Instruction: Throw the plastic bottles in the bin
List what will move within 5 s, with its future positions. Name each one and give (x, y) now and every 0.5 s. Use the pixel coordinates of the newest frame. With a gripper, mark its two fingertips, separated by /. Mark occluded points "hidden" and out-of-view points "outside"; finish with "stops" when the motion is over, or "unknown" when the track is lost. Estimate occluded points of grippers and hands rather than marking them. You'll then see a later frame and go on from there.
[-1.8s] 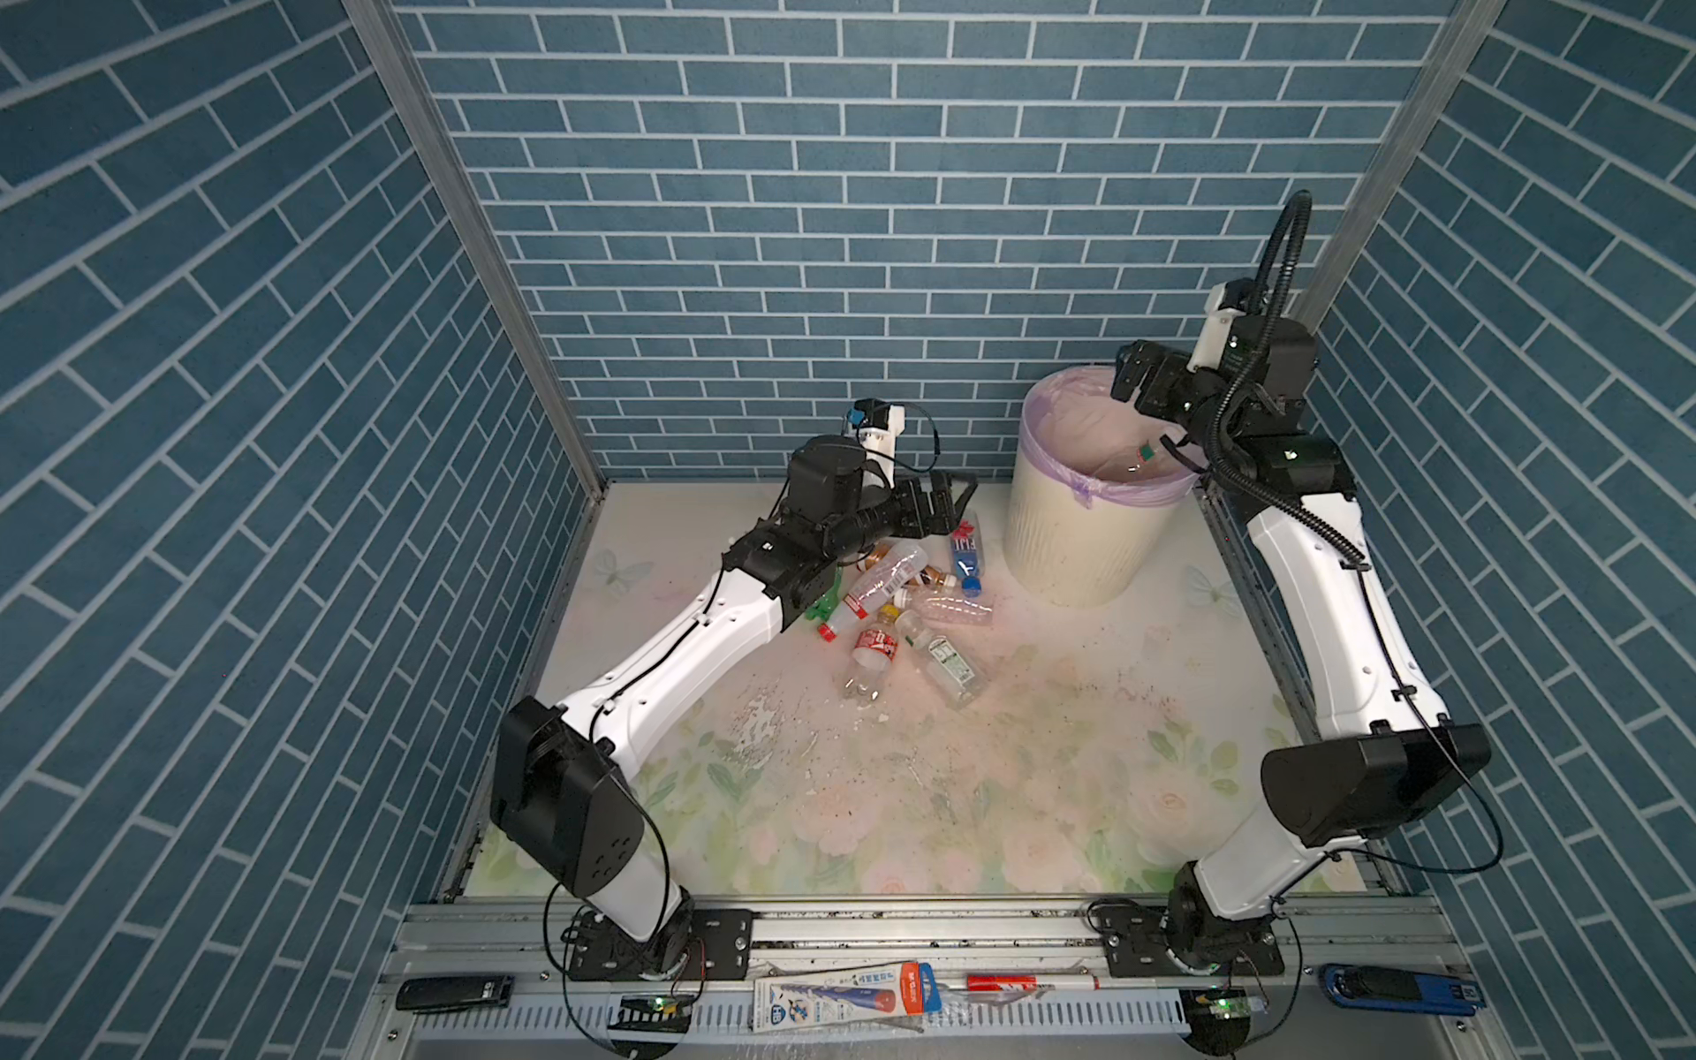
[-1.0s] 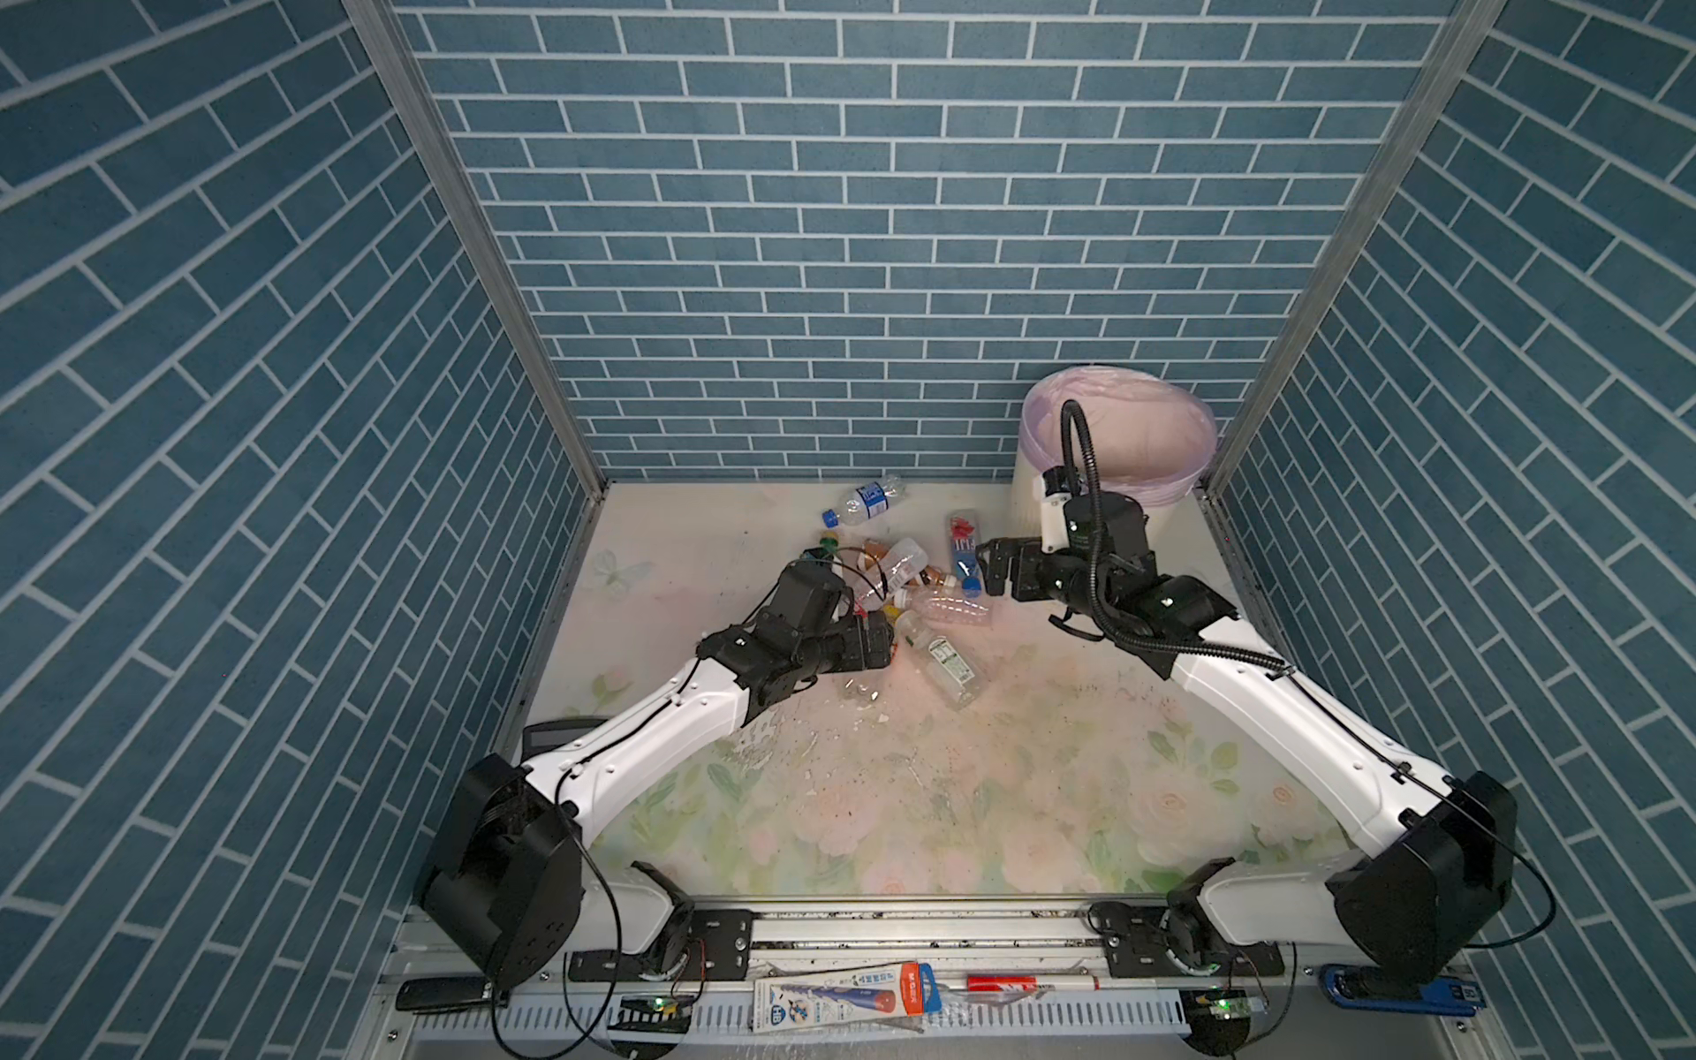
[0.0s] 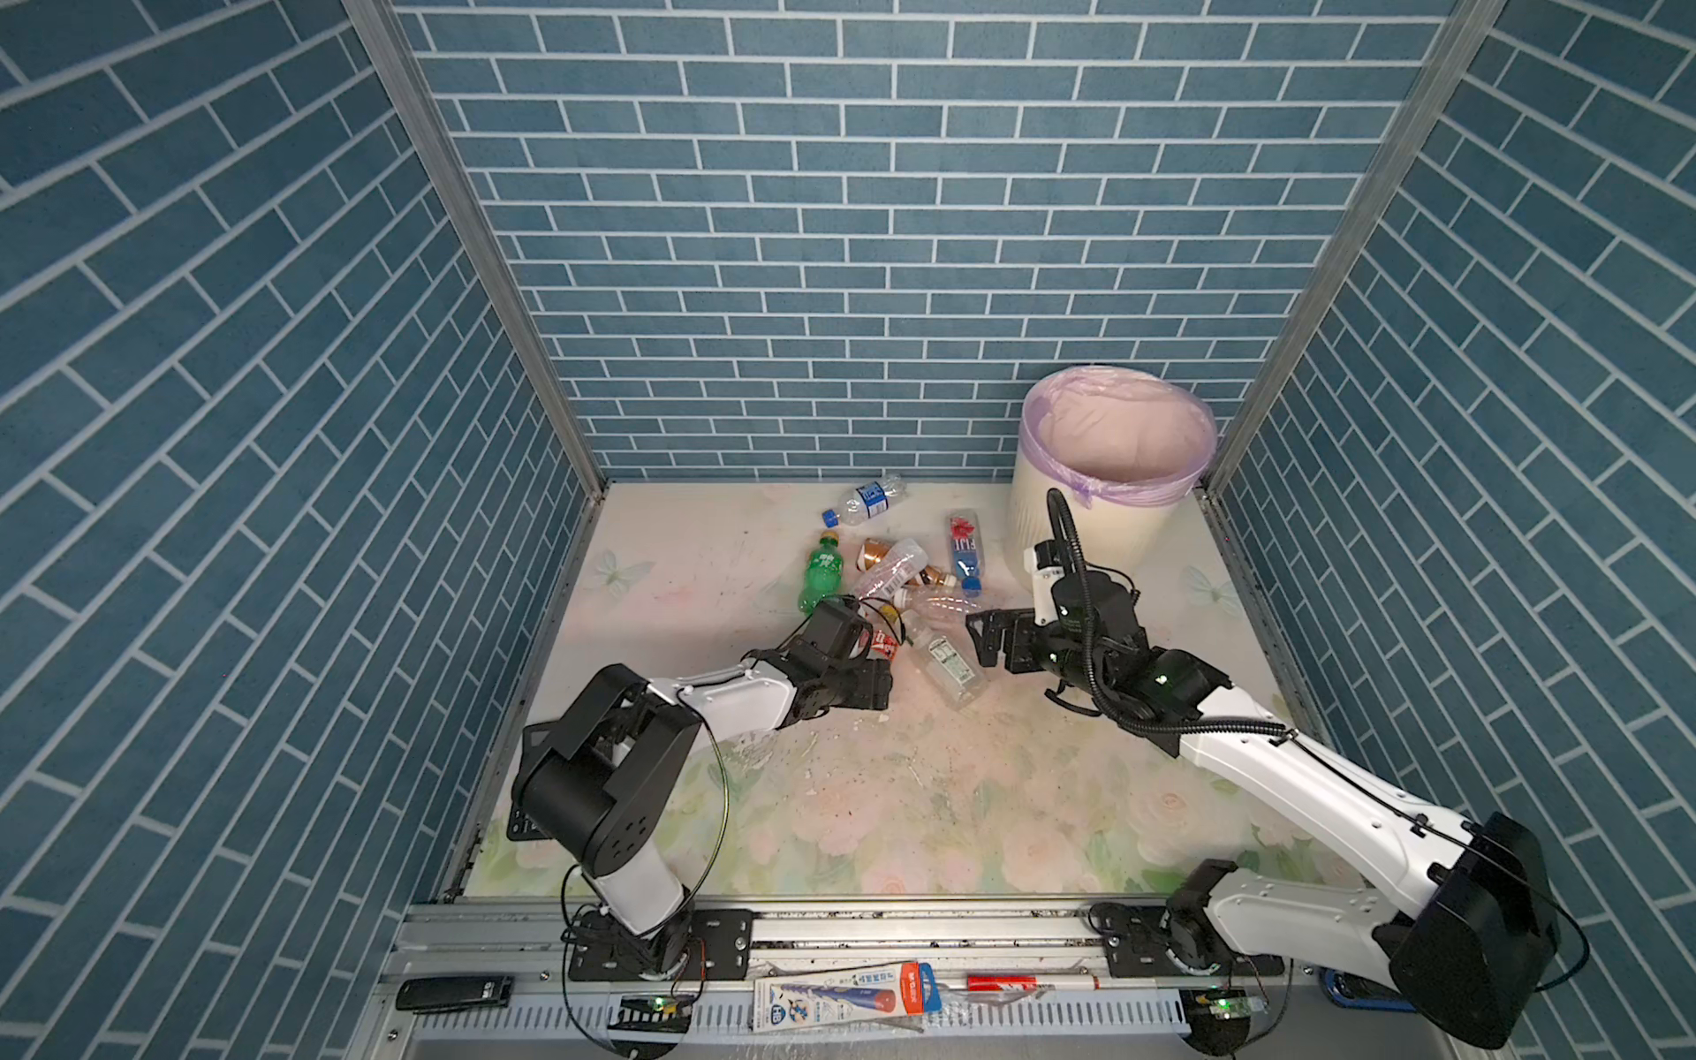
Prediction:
clear bottle with red label and yellow cap: (874, 655) (876, 653) (879, 641) (890, 631) (909, 622) (912, 613) (928, 588) (1024, 495) (1200, 357) (1140, 430) hidden
robot's left gripper: (843, 681)/(891, 684) (852, 682)/(887, 685) (857, 667)/(892, 671) (869, 653)/(902, 658) (887, 643)/(920, 653) (889, 638)/(923, 649) (883, 631)/(936, 648) (908, 527)/(967, 547) (945, 461)/(1008, 490) (960, 449)/(1022, 484) (964, 468)/(1024, 500)
robot's right gripper: (969, 619)/(1031, 616) (960, 620)/(1021, 620) (947, 622)/(1004, 627) (936, 586)/(987, 598) (910, 559)/(947, 572) (912, 555)/(924, 561) (920, 545)/(934, 549) (1027, 422)/(1044, 428) (1253, 266)/(1281, 275) (1177, 274)/(1238, 293) (1152, 332)/(1229, 357)

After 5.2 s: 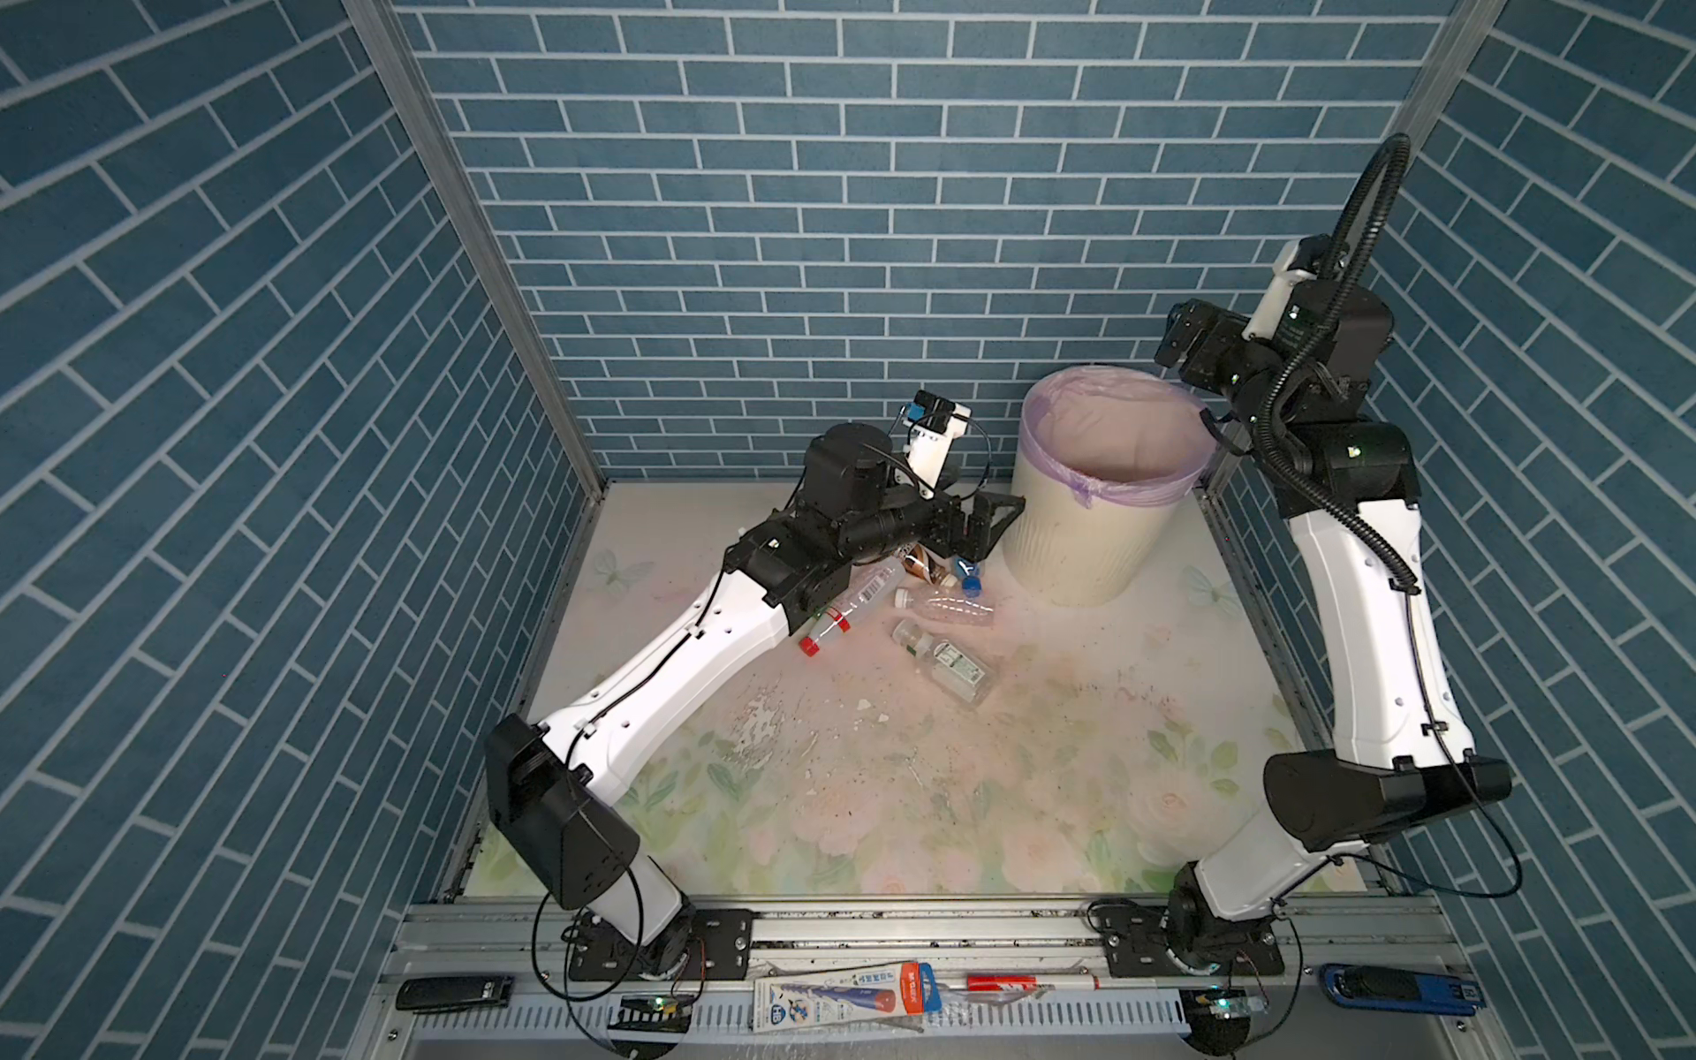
clear square bottle with pale green label: (949, 662) (949, 662) (949, 662) (949, 662) (943, 659) (936, 655) (938, 641) (970, 554) (1083, 379) (1190, 312) (1097, 445)
robot's left gripper: (963, 475)/(1022, 505) (909, 533)/(966, 531) (873, 610)/(922, 588) (849, 615)/(894, 588) (836, 618)/(880, 589) (835, 622)/(879, 592) (835, 616)/(878, 587) (847, 552)/(892, 527) (914, 436)/(961, 421) (968, 407)/(1021, 409) (952, 453)/(1005, 452)
robot's right gripper: (1170, 312)/(1250, 339) (1096, 423)/(1173, 429) (994, 583)/(1057, 568) (927, 632)/(981, 611) (915, 668)/(960, 648) (926, 672)/(950, 661) (929, 676)/(955, 664) (928, 583)/(956, 571) (1064, 382)/(1102, 376) (1179, 287)/(1228, 286) (1113, 380)/(1193, 381)

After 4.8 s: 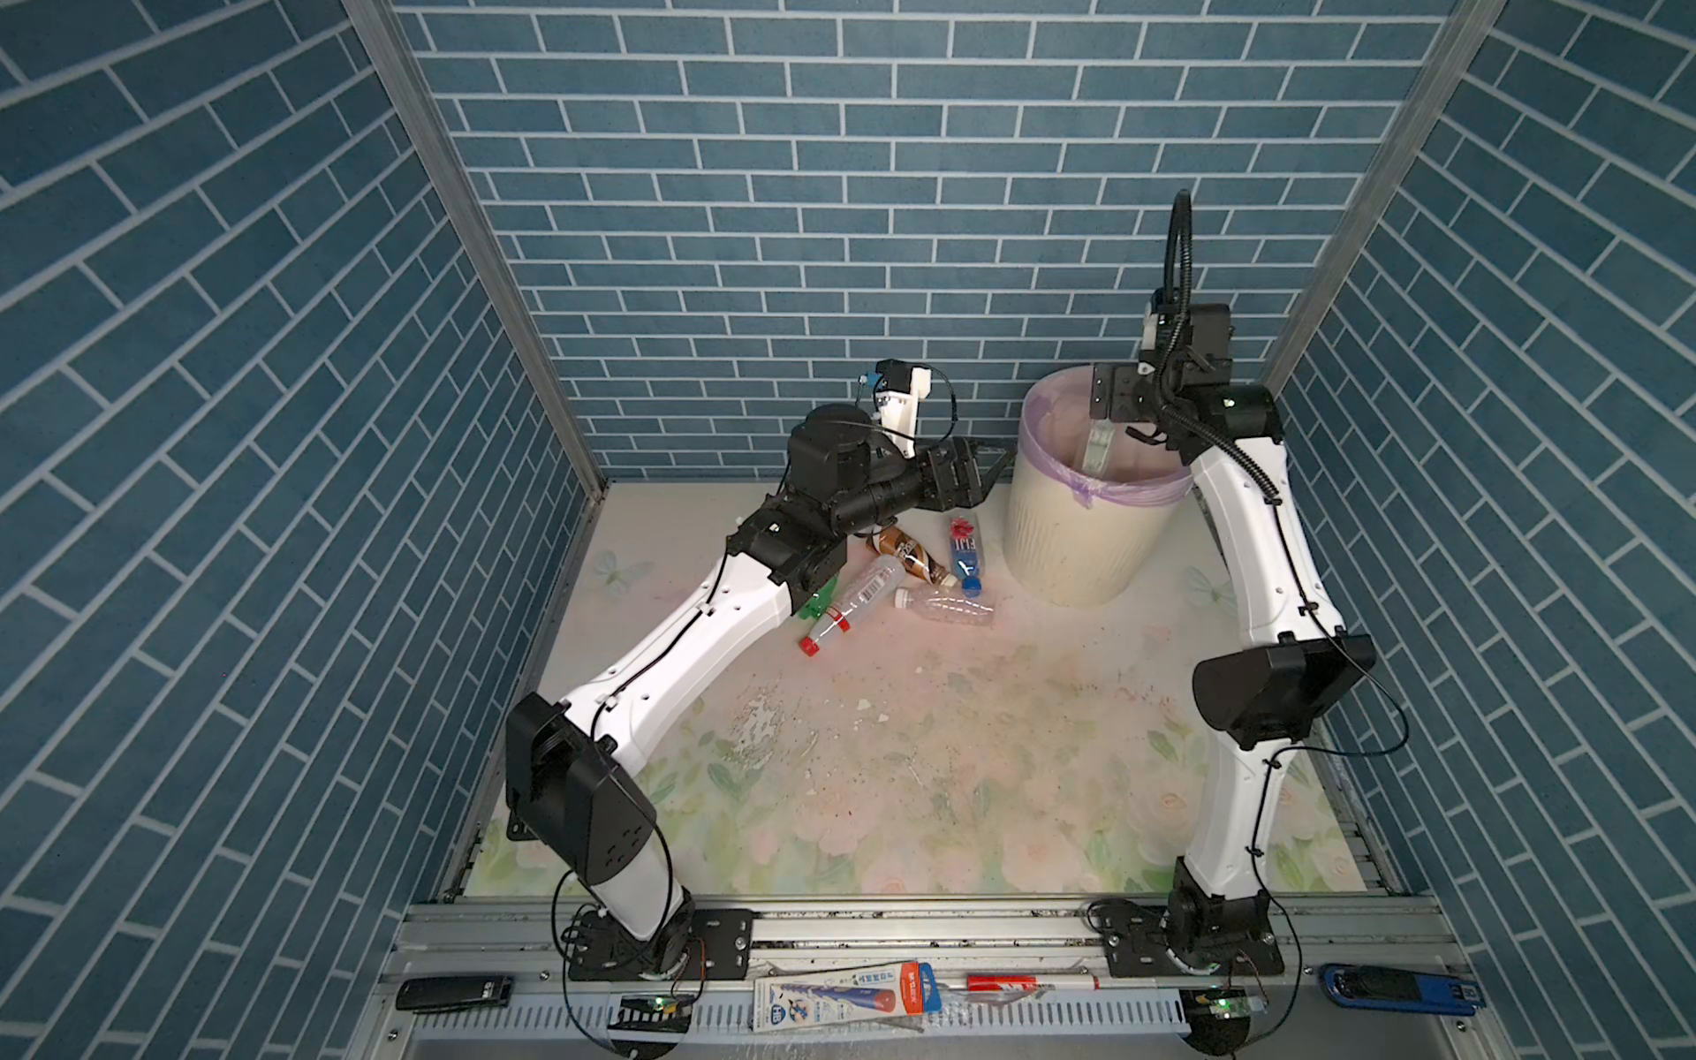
slim clear bottle with red cap: (856, 604) (856, 604) (856, 604) (856, 604) (858, 604) (859, 600) (861, 590) (872, 574) (884, 558) (897, 542) (916, 542)
robot's left gripper: (959, 447)/(1012, 447) (948, 469)/(1000, 466) (874, 518)/(926, 504) (815, 591)/(876, 584) (799, 631)/(854, 630) (802, 639)/(847, 641) (818, 650)/(851, 653) (838, 655)/(857, 658) (852, 645)/(871, 647) (881, 617)/(899, 619) (897, 615)/(915, 619)
robot's right gripper: (1100, 384)/(1175, 383) (1145, 341)/(1233, 346) (1044, 422)/(1121, 414) (969, 538)/(1032, 527) (936, 572)/(994, 560) (933, 572)/(990, 561) (930, 572)/(987, 563) (931, 571)/(987, 563) (941, 555)/(995, 557) (919, 548)/(966, 556) (907, 515)/(946, 526)

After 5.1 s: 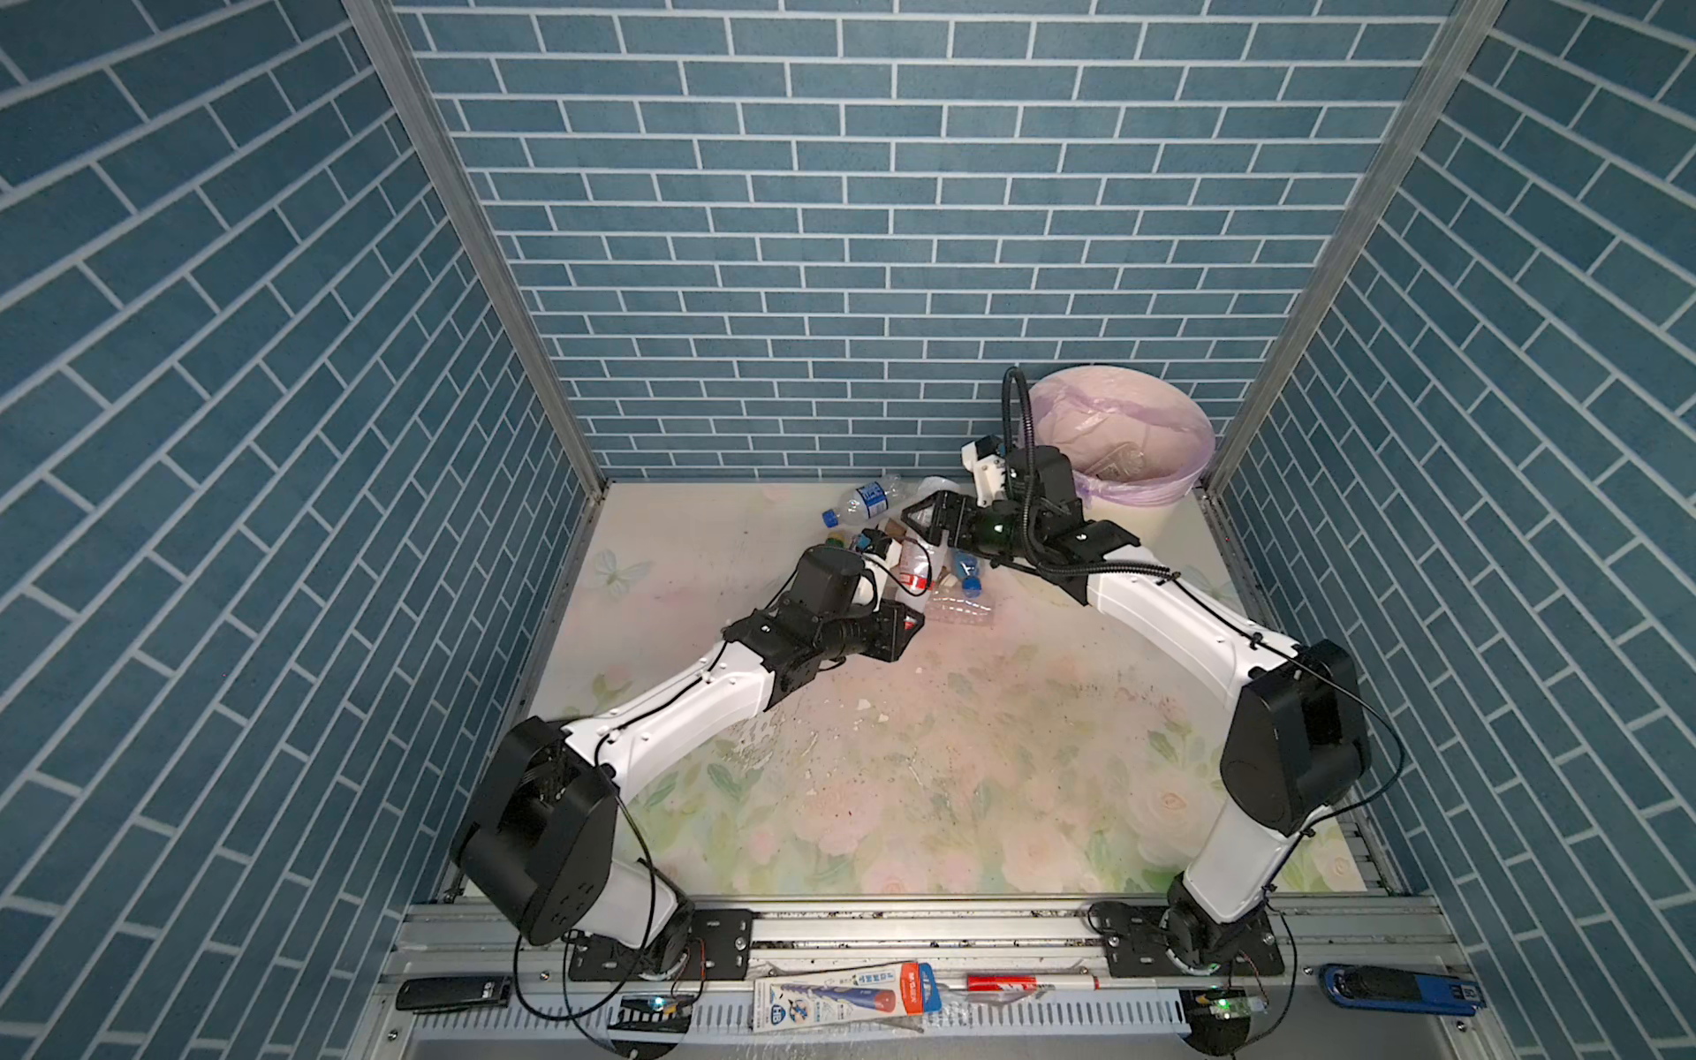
slim clear bottle with red cap: (922, 543) (932, 537) (993, 487) (1149, 362) (1202, 338) (1093, 448) (1089, 453) hidden hidden (1089, 453) (1089, 453)
robot's left gripper: (906, 617)/(924, 621) (907, 612)/(929, 618) (897, 566)/(955, 582) (929, 470)/(989, 490) (931, 485)/(989, 505) (926, 500)/(984, 518) (892, 511)/(953, 520) (805, 573)/(862, 559) (802, 602)/(854, 588) (814, 598)/(853, 589) (823, 595)/(855, 587)
robot's right gripper: (905, 513)/(942, 525) (913, 505)/(930, 511) (945, 470)/(961, 474) (1160, 298)/(1189, 299) (1170, 285)/(1237, 293) (1134, 351)/(1211, 362) (1091, 372)/(1164, 380) (962, 484)/(1025, 470) (927, 542)/(985, 524) (926, 551)/(983, 534) (921, 560)/(977, 544)

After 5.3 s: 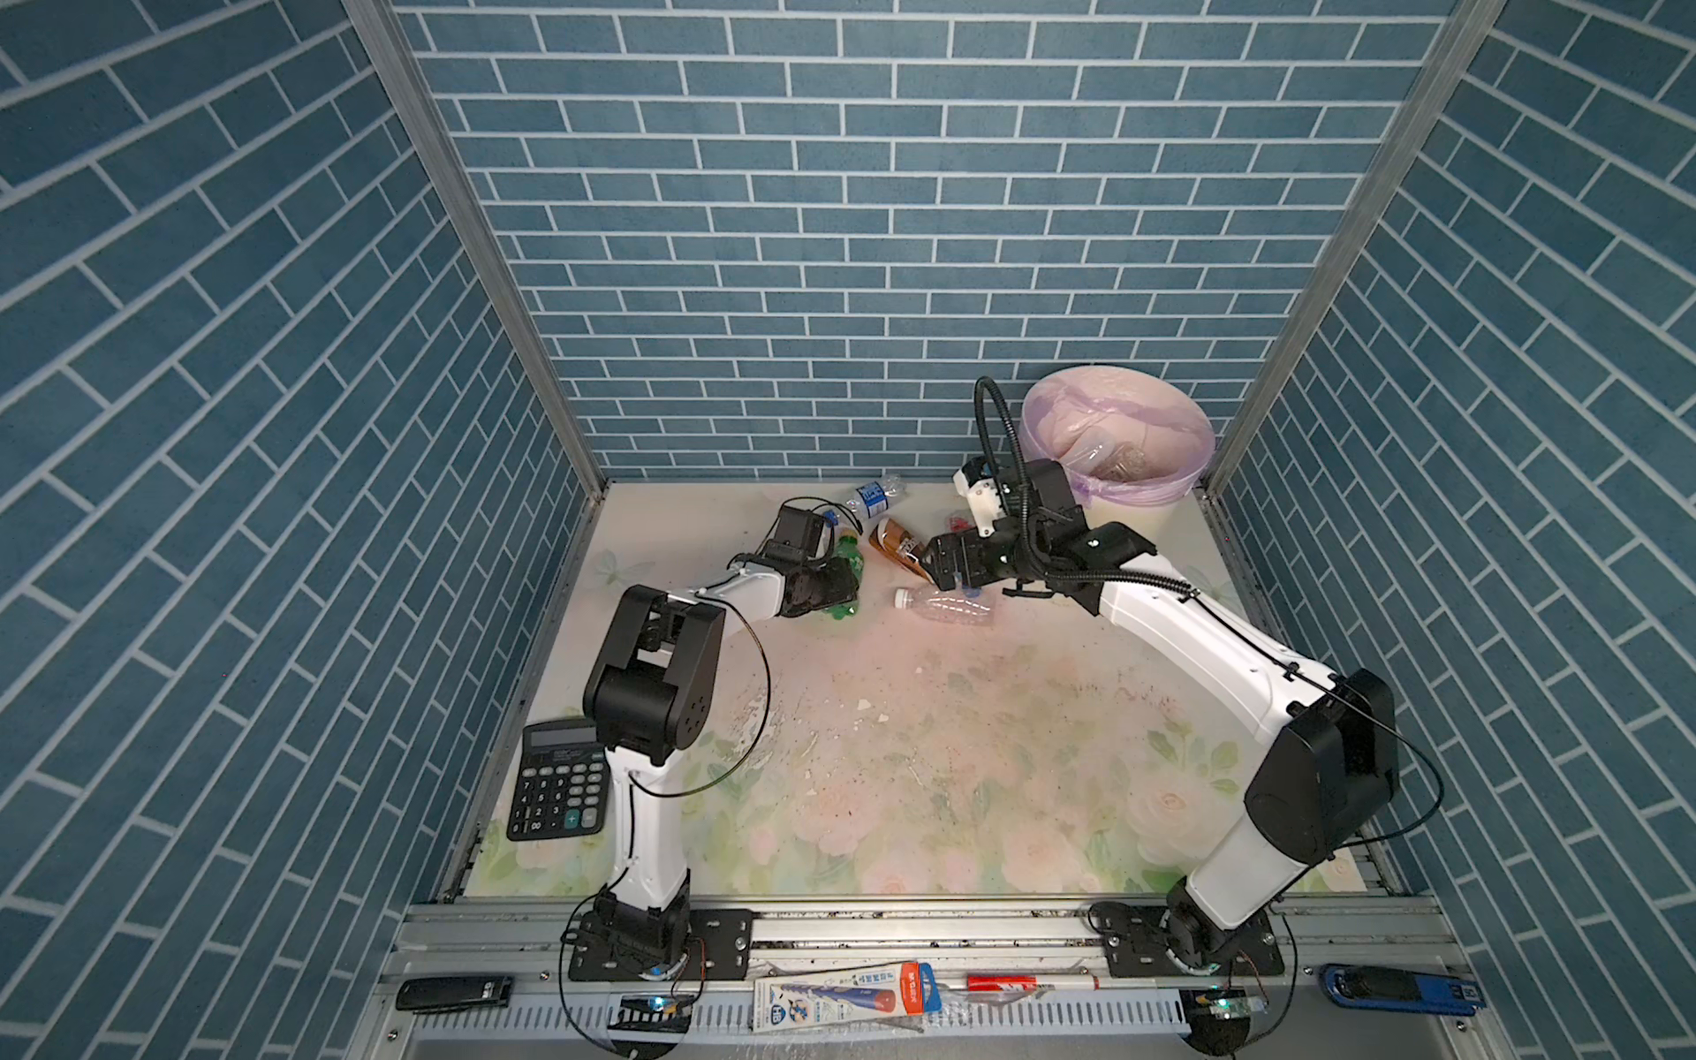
green plastic bottle: (843, 578) (852, 583) (866, 575) (886, 572) (896, 575) (896, 575) (898, 560) (960, 491) (1087, 384) (1214, 307) hidden
robot's left gripper: (827, 594)/(857, 586) (837, 618)/(862, 607) (851, 590)/(873, 579) (878, 597)/(899, 588) (882, 597)/(902, 589) (882, 597)/(906, 588) (873, 599)/(912, 586) (874, 550)/(920, 541) (934, 488)/(984, 492) (937, 498)/(987, 503) (936, 518)/(985, 521)
robot's right gripper: (921, 559)/(977, 545) (920, 552)/(974, 547) (897, 529)/(941, 538) (877, 519)/(910, 531) (883, 527)/(898, 533) (884, 526)/(898, 532) (888, 516)/(903, 520) (922, 457)/(938, 460) (1130, 293)/(1154, 297) (1165, 281)/(1210, 293) (1129, 333)/(1202, 352)

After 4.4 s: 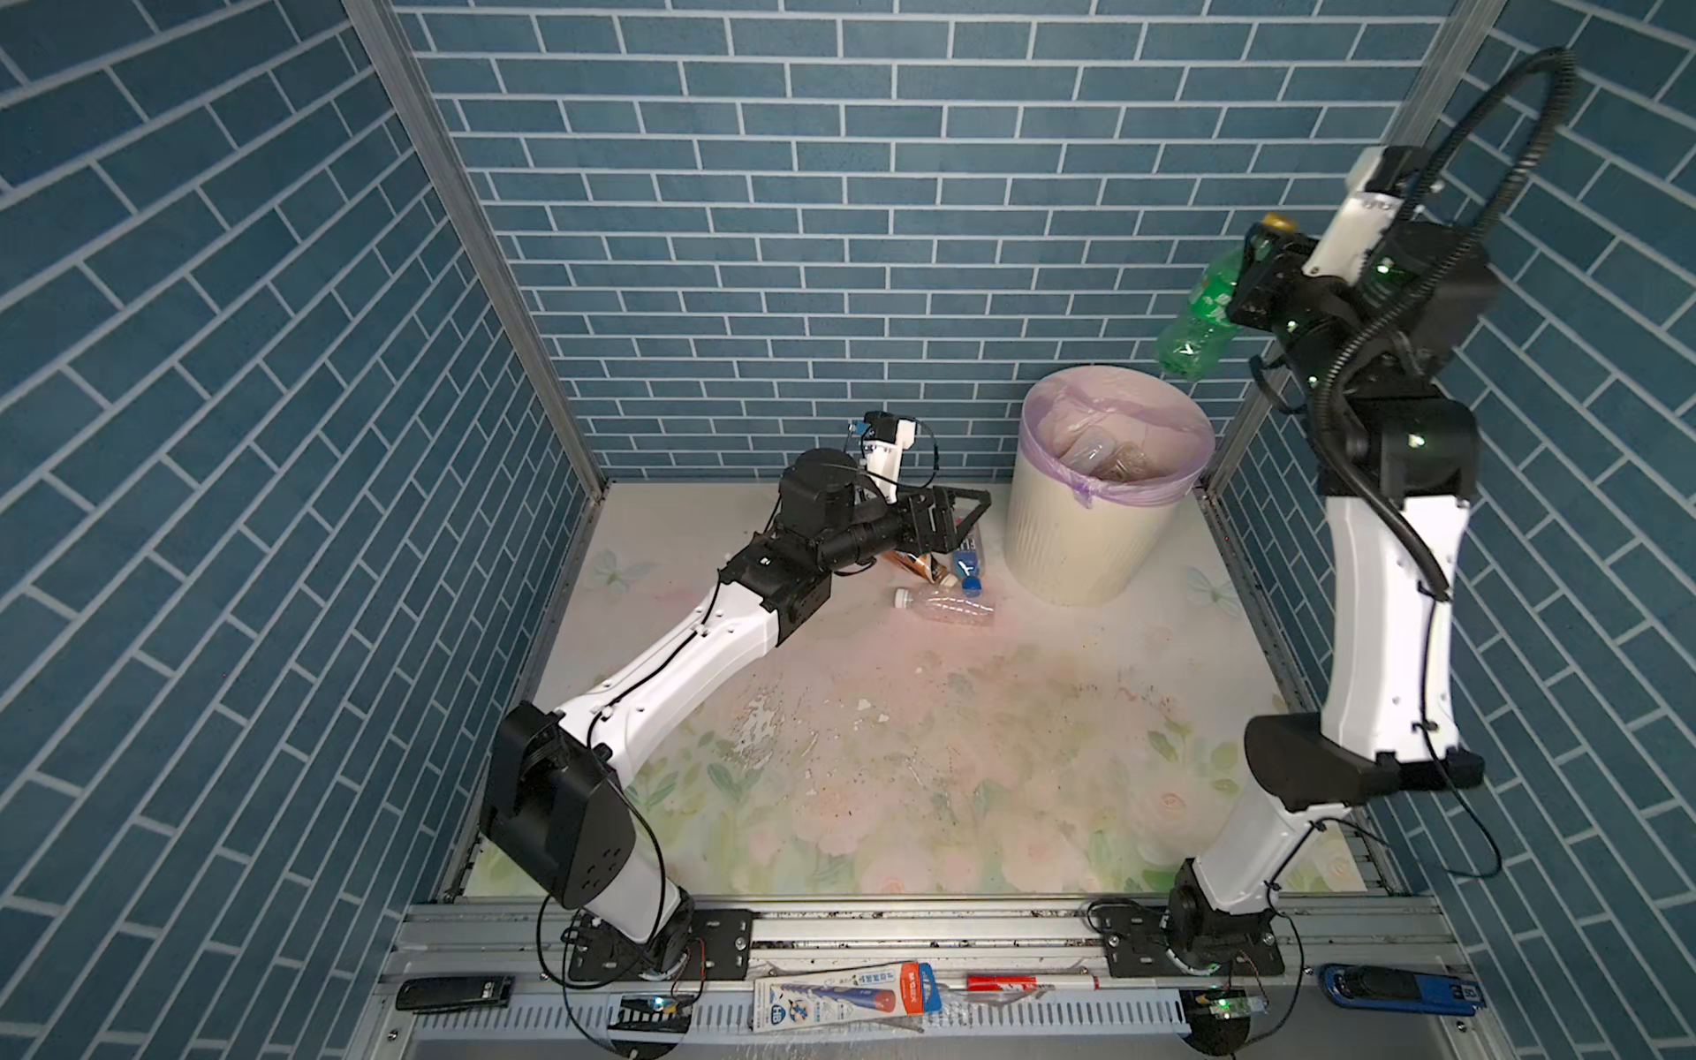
robot's left gripper: (938, 495)/(988, 499) (935, 515)/(985, 519) (931, 533)/(981, 536) (902, 560)/(953, 559) (854, 624)/(904, 610) (833, 659)/(880, 641) (830, 662)/(876, 644) (830, 663)/(876, 645) (825, 667)/(870, 650) (812, 672)/(858, 654) (803, 669)/(853, 654)
robot's right gripper: (1232, 241)/(1262, 249) (1109, 362)/(1178, 379) (1122, 339)/(1194, 357) (1046, 411)/(1117, 414) (965, 564)/(1027, 551) (943, 606)/(1000, 593) (937, 595)/(990, 584) (919, 605)/(970, 593) (912, 603)/(965, 592) (907, 630)/(958, 620) (896, 636)/(949, 624)

